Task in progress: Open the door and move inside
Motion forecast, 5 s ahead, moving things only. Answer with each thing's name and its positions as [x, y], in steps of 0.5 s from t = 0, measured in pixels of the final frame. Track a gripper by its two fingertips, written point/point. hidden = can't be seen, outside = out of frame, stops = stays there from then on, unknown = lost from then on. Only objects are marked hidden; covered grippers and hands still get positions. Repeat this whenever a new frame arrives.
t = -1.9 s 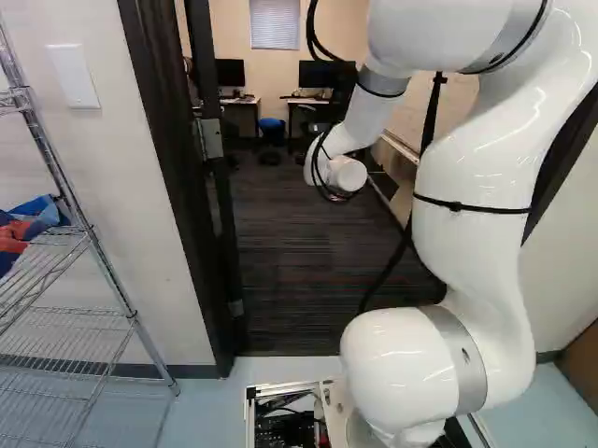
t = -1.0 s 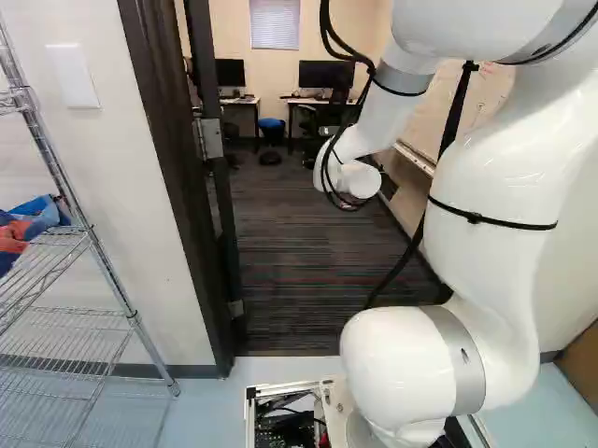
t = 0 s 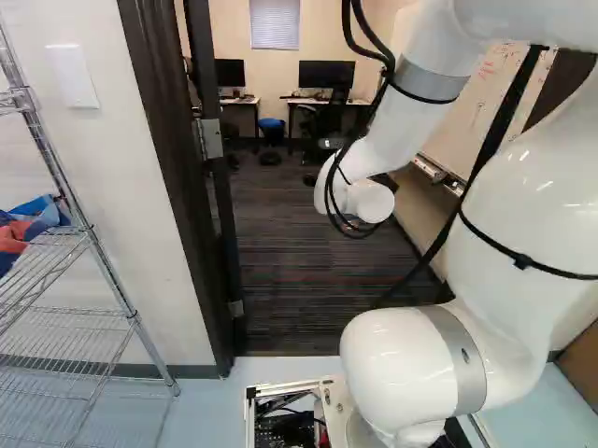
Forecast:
robot's right gripper: [310, 175]/[347, 174] [309, 189]/[348, 188] [309, 199]/[349, 198] stops

